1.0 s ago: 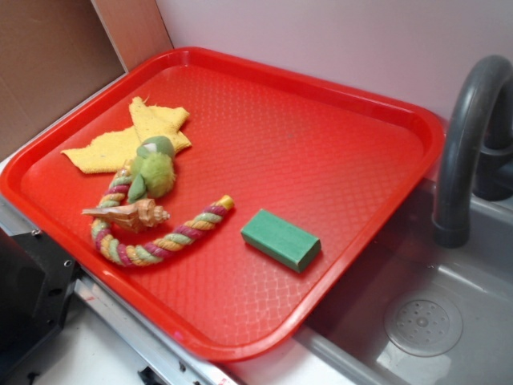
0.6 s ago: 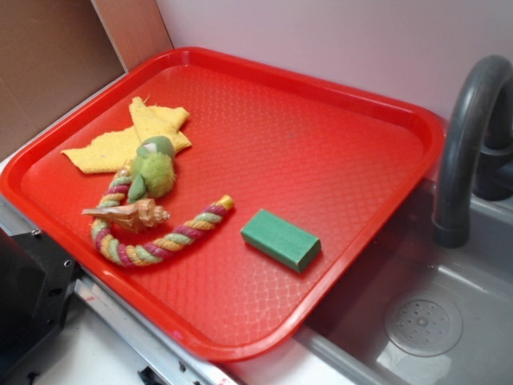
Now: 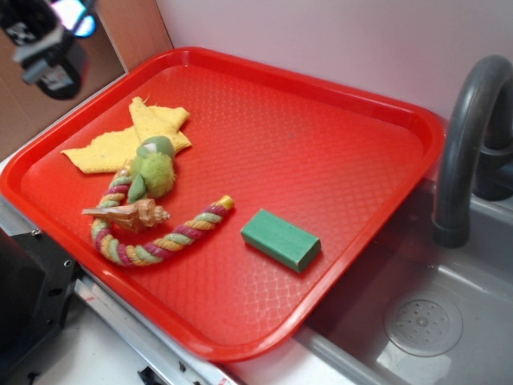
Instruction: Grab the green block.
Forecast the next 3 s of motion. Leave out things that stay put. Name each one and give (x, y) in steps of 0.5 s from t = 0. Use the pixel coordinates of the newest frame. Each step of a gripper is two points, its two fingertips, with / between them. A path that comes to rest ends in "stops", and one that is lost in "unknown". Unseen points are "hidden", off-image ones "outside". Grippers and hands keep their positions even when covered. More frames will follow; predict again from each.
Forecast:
green block: (281, 240) (281, 240) (281, 240) (282, 238) (283, 236) (272, 208) (218, 114)
robot's right gripper: (90, 30)/(86, 71) (220, 67)/(189, 124) (271, 136)/(230, 195) (289, 197)/(251, 255) (302, 220)/(270, 267) (304, 224)/(277, 263) (228, 107)/(225, 141)

